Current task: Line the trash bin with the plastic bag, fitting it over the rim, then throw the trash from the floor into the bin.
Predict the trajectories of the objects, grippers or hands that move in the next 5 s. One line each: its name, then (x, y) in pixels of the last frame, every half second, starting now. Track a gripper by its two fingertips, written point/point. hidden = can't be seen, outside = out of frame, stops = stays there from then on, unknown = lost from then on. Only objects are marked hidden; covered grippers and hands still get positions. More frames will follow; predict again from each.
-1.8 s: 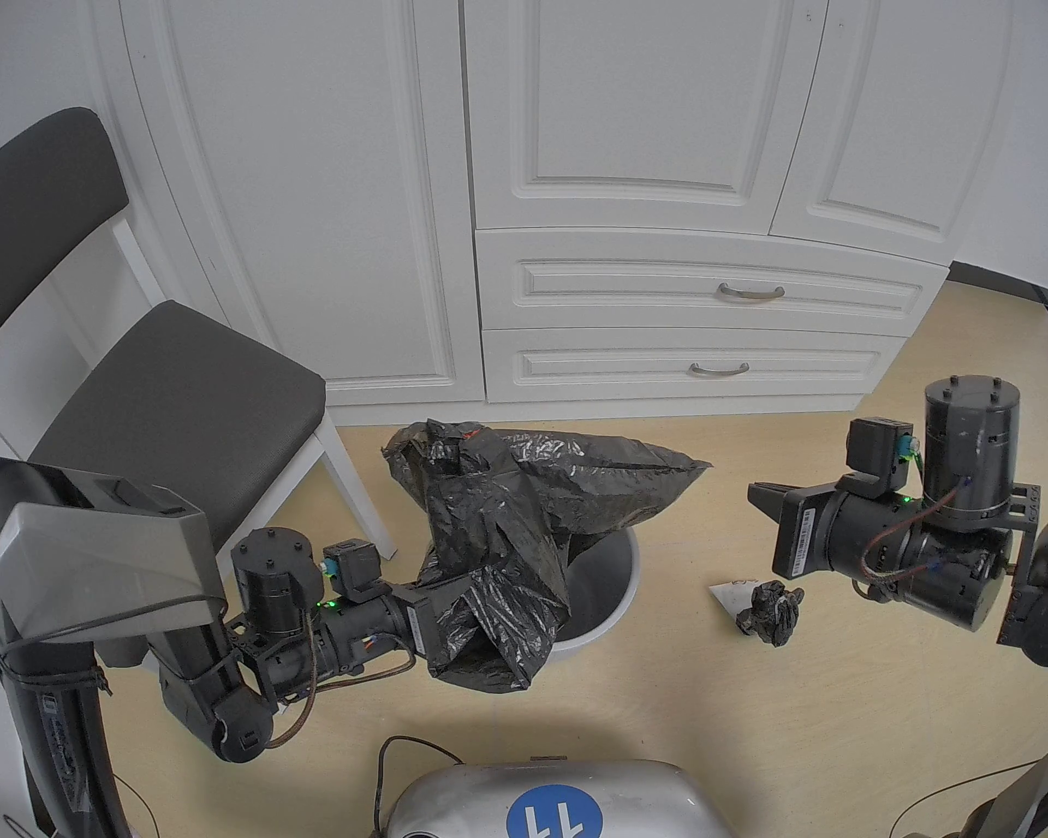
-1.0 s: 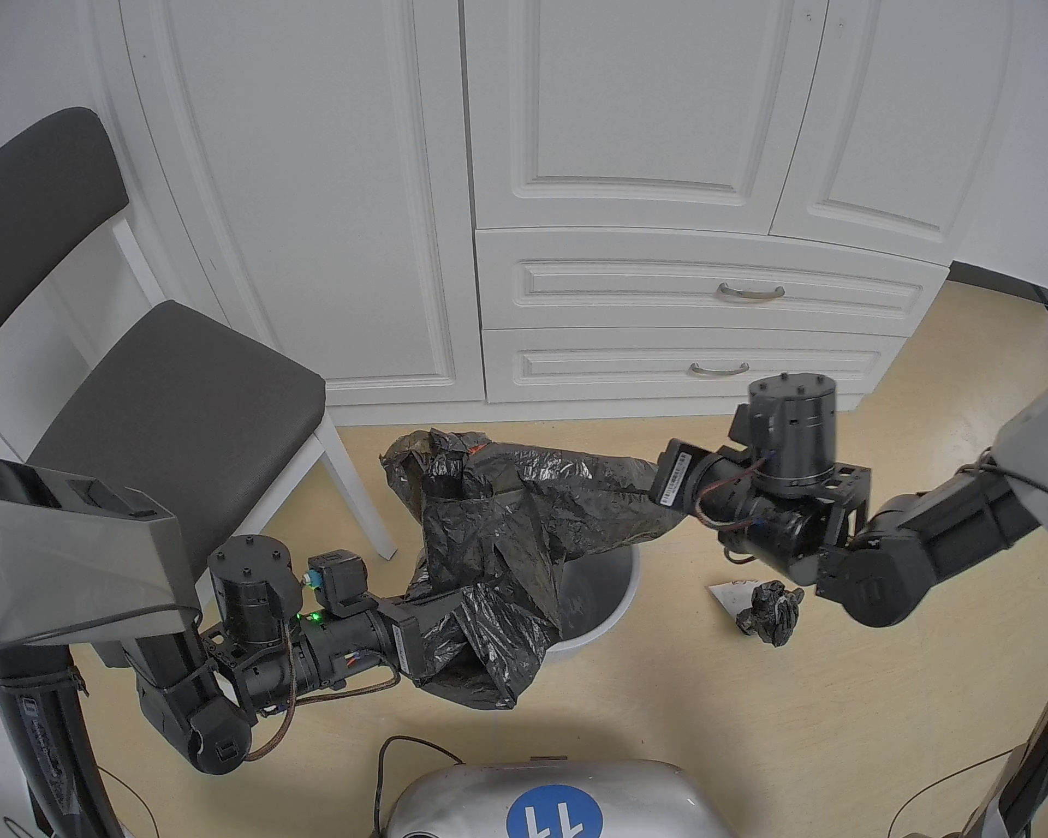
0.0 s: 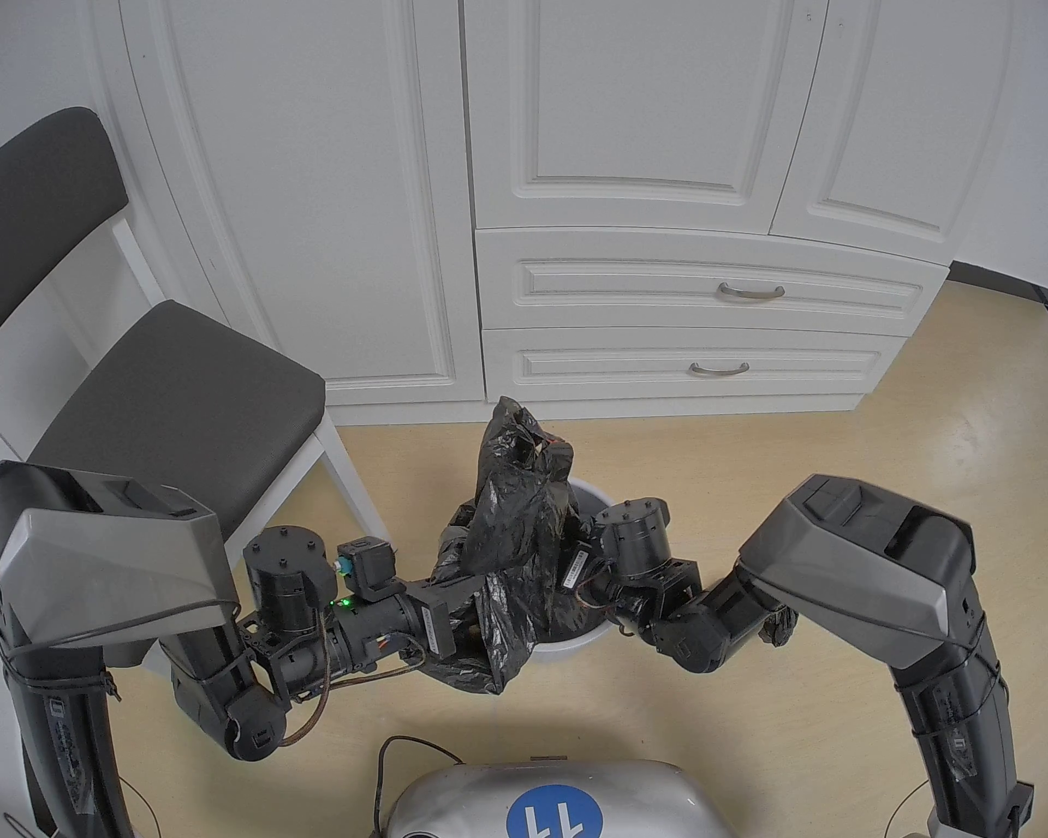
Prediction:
black plastic bag: (516, 561) (547, 568) (567, 539) (576, 543) (577, 546) (572, 547) (568, 547) (566, 548) (562, 553) stops
robot's left gripper: (477, 577)/(481, 579) (533, 581)/(537, 582) (579, 520)/(584, 520) (554, 539)/(623, 547) (500, 540)/(602, 555) (452, 572)/(543, 593) (459, 570)/(519, 580) (470, 585)/(474, 586) (469, 581)/(474, 582) (464, 591)/(469, 592) (456, 592)/(461, 593)
robot's right gripper: (581, 558)/(584, 559) (632, 519)/(636, 520) (736, 474)/(740, 475) (747, 489)/(751, 490) (696, 518)/(700, 517) (681, 533)/(685, 533) (678, 535)/(682, 535) (616, 507)/(659, 503) (602, 520)/(684, 511) (638, 509)/(715, 501) (681, 543)/(685, 542)

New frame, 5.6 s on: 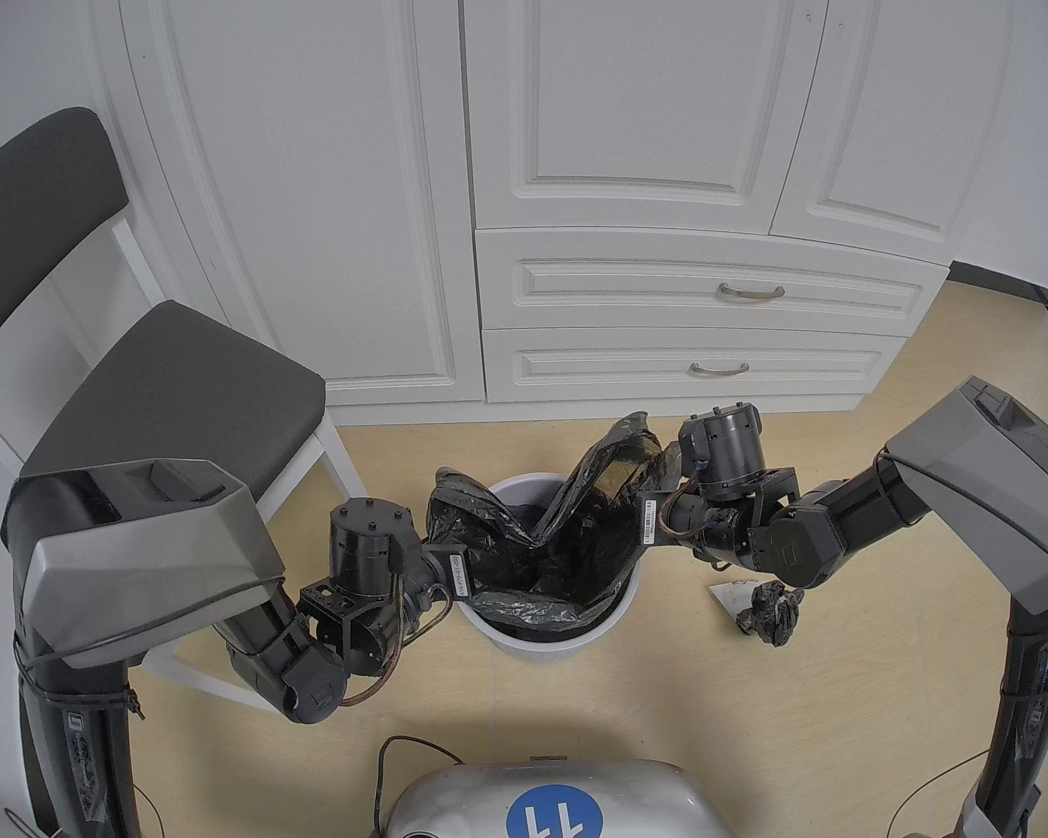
black plastic bag: (550, 542) (545, 548) (552, 562) (558, 576) (565, 589) (569, 579) (573, 574) (583, 586) (589, 570) (592, 536) (589, 522)
robot's left gripper: (443, 539)/(447, 539) (437, 553)/(441, 553) (425, 600)/(429, 601) (423, 601)/(427, 602) (428, 607)/(433, 609) (432, 605)/(436, 606) (418, 604)/(423, 606) (433, 628)/(437, 629) (462, 571)/(467, 572) (464, 507)/(469, 507) (446, 494)/(451, 493)
robot's right gripper: (653, 508)/(657, 508) (650, 517)/(653, 516) (670, 597)/(673, 595) (688, 613)/(692, 610) (692, 622)/(695, 619) (696, 611)/(700, 608) (733, 596)/(737, 593) (724, 613)/(727, 611) (737, 592)/(740, 589) (726, 553)/(730, 550) (702, 577)/(769, 529)

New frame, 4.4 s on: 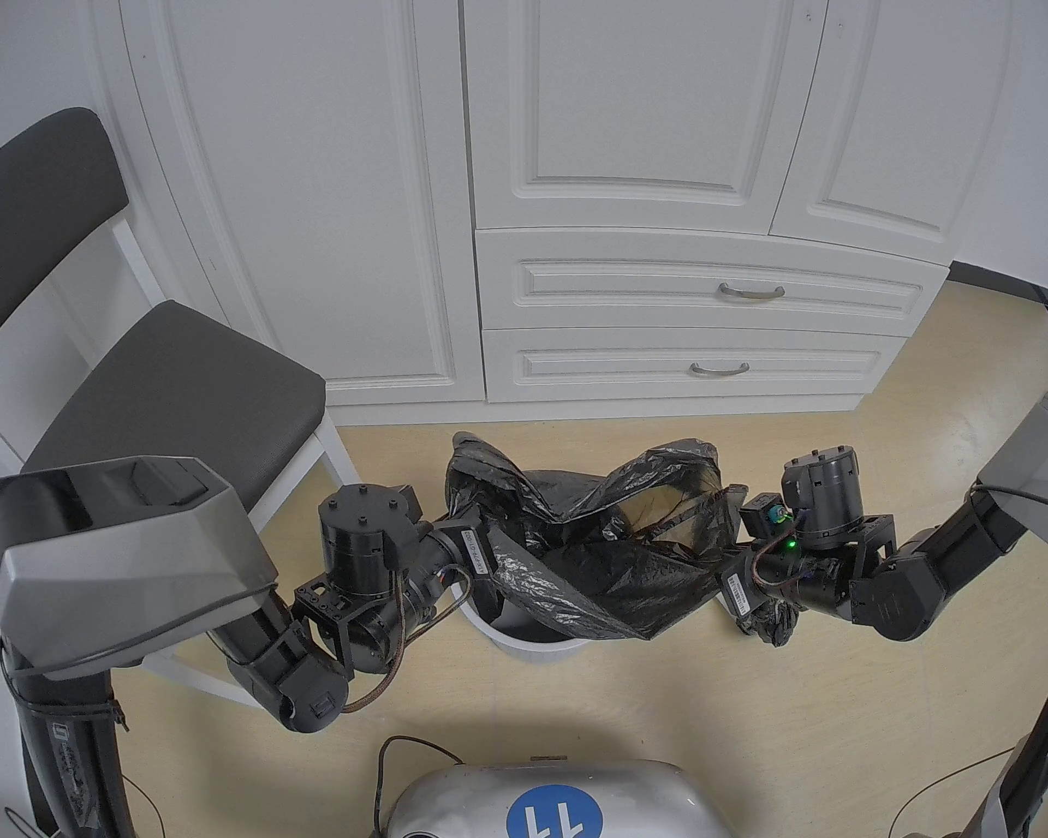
black plastic bag: (593, 538) (590, 525) (587, 528) (582, 533) (576, 536) (578, 555) (575, 586) (570, 599) stops
robot's left gripper: (469, 510)/(474, 510) (449, 494)/(453, 494) (444, 488)/(449, 487) (443, 488)/(447, 487) (437, 486)/(442, 485) (410, 532)/(415, 532) (410, 587)/(414, 587) (415, 581)/(419, 581) (415, 564)/(419, 564) (421, 570)/(425, 571) (424, 567)/(429, 568)
robot's right gripper: (726, 553)/(729, 551) (706, 574)/(762, 533) (700, 584)/(766, 540) (670, 586)/(734, 571) (703, 576)/(706, 576) (734, 576)/(737, 575) (735, 599)/(738, 598) (687, 601)/(691, 600) (692, 621)/(695, 619) (681, 636)/(727, 607) (723, 620)/(772, 573)

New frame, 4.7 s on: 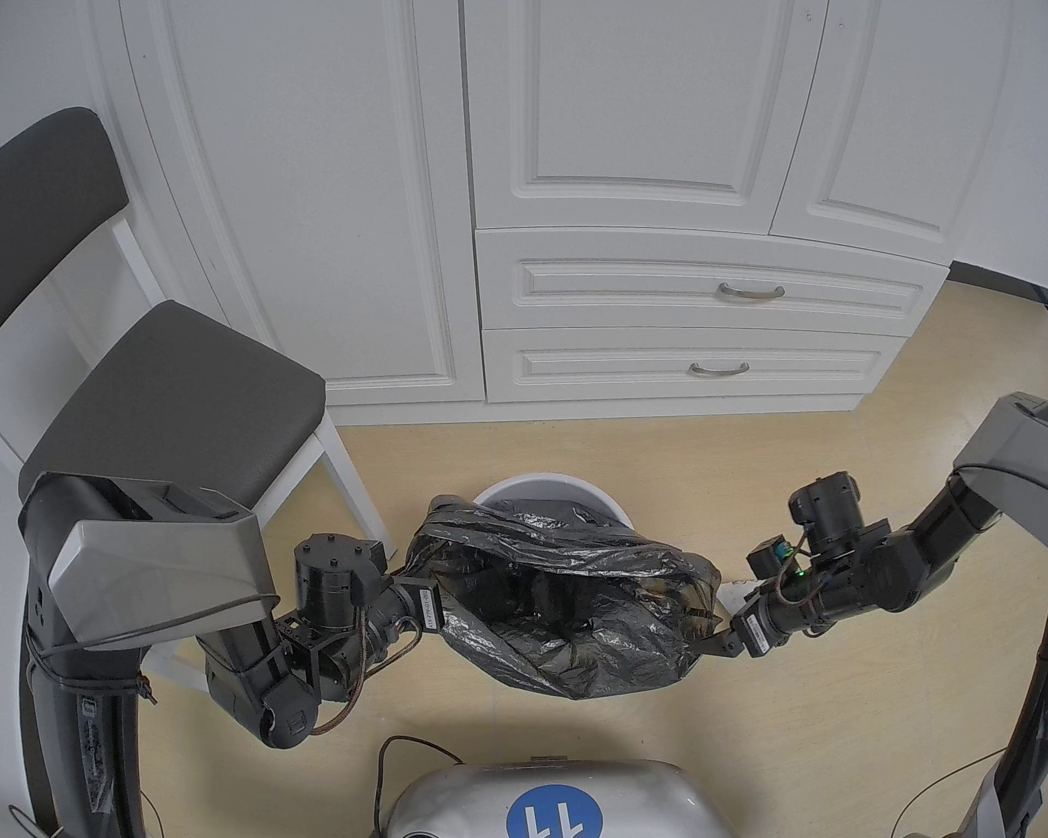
black plastic bag: (565, 601) (564, 602) (563, 604) (562, 604) (558, 604) (552, 589) (552, 561) stops
robot's left gripper: (420, 568)/(425, 569) (428, 568)/(433, 569) (393, 573)/(473, 580) (380, 568)/(461, 575) (358, 547)/(439, 554) (348, 532)/(429, 537) (343, 529)/(424, 533) (343, 530)/(423, 534) (351, 528)/(431, 532) (376, 534)/(454, 534) (412, 509)/(486, 511)
robot's right gripper: (696, 646)/(746, 601) (695, 596)/(749, 545) (606, 532)/(672, 467) (571, 613)/(607, 534) (573, 565)/(576, 561) (568, 492)/(571, 488) (588, 446)/(591, 443) (551, 446)/(581, 430) (560, 459)/(636, 432) (617, 520)/(694, 518) (626, 526)/(699, 527)

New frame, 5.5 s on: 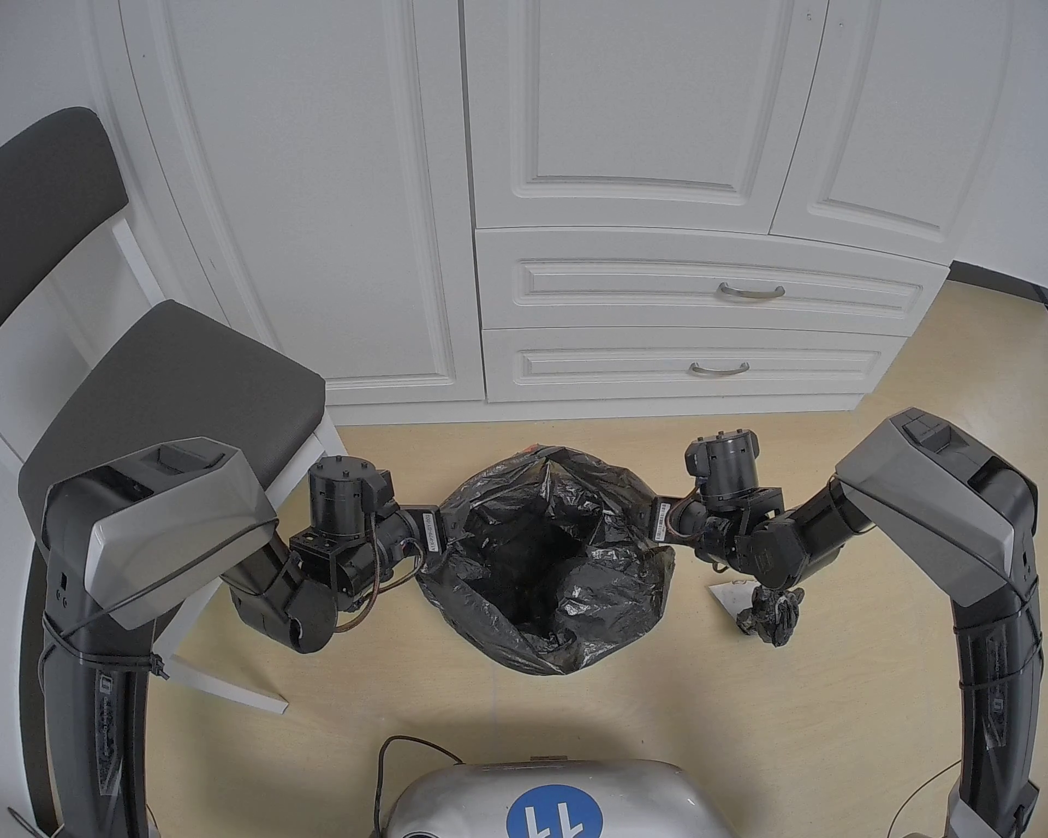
robot's left gripper: (394, 504)/(464, 504) (397, 518)/(466, 519) (376, 511)/(443, 514) (364, 502)/(431, 502) (368, 504)/(433, 503) (361, 509)/(428, 510) (371, 494)/(445, 499) (420, 554)/(498, 567) (402, 588)/(477, 617) (392, 608)/(463, 643) (381, 595)/(452, 628)
robot's right gripper: (638, 508)/(706, 515) (648, 496)/(714, 506) (647, 497)/(713, 507) (642, 482)/(707, 494) (646, 486)/(706, 501) (646, 495)/(706, 510) (656, 487)/(721, 495) (646, 524)/(717, 518) stops

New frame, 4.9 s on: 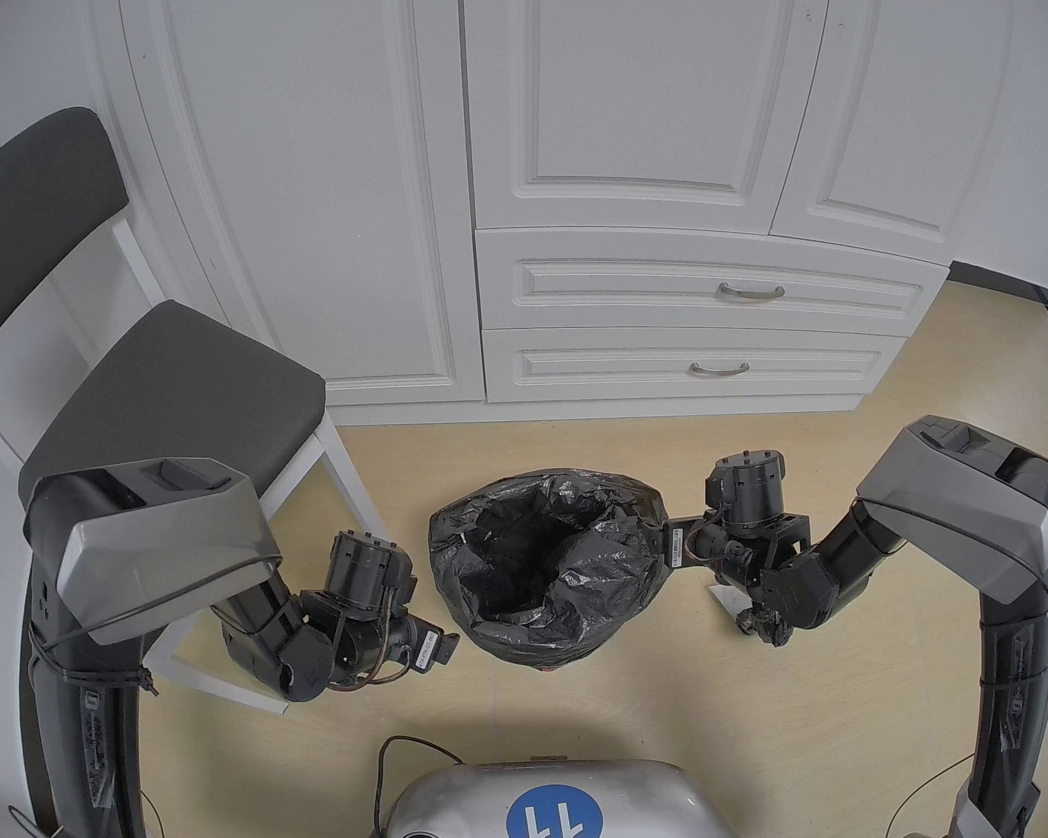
robot's left gripper: (384, 605)/(453, 638) (386, 567)/(462, 592) (378, 582)/(451, 605) (373, 587)/(444, 610) (374, 594)/(444, 614) (385, 593)/(457, 616) (394, 602)/(467, 626) (393, 608)/(467, 633) stops
robot's right gripper: (648, 526)/(720, 516) (648, 522)/(719, 513) (648, 528)/(719, 519) (647, 531)/(718, 521) (638, 538)/(710, 527) (592, 524)/(669, 513) (580, 539)/(654, 515) (656, 569)/(723, 527) (651, 532)/(724, 493) (654, 565)/(721, 524) (659, 585)/(722, 543)

